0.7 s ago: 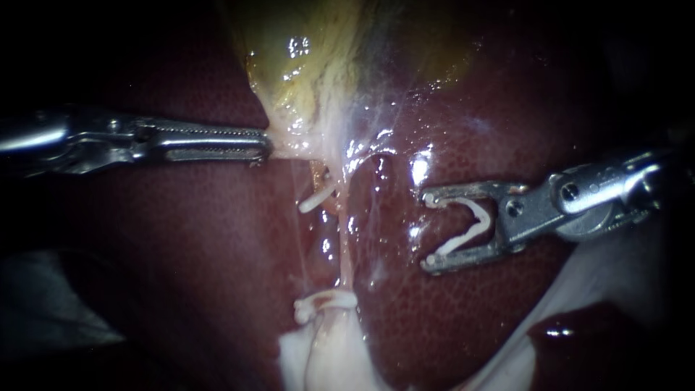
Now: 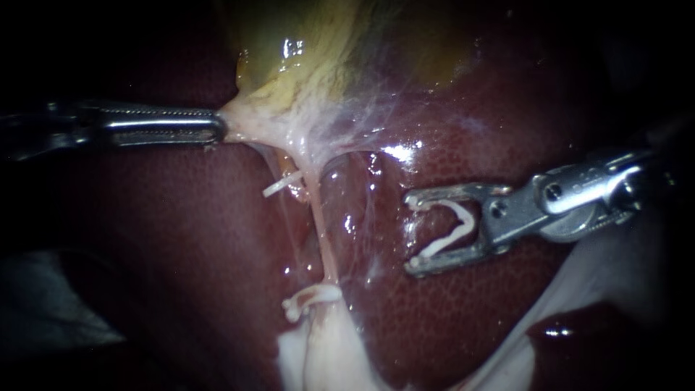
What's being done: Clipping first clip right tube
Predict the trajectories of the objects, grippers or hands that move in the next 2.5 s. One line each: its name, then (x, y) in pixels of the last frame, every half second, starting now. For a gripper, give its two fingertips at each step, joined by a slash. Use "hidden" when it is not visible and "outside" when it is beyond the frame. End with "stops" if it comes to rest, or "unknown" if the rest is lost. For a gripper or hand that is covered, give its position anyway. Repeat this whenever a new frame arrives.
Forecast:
white surgical clip: (446, 229) (375, 235) (346, 261) (332, 283) (327, 291) (324, 292)
thin pink tube: (321, 226) (323, 228) (323, 229) (322, 235) (322, 240) (325, 241)
left gripper: (224, 121)/(224, 133) (229, 128)/(228, 139) (233, 130)/(232, 141) stops
right gripper: (406, 199)/(409, 269) (346, 211)/(338, 270) (316, 242)/(308, 292) (299, 266)/(298, 314) (292, 282)/(296, 319) (289, 293)/(292, 312)

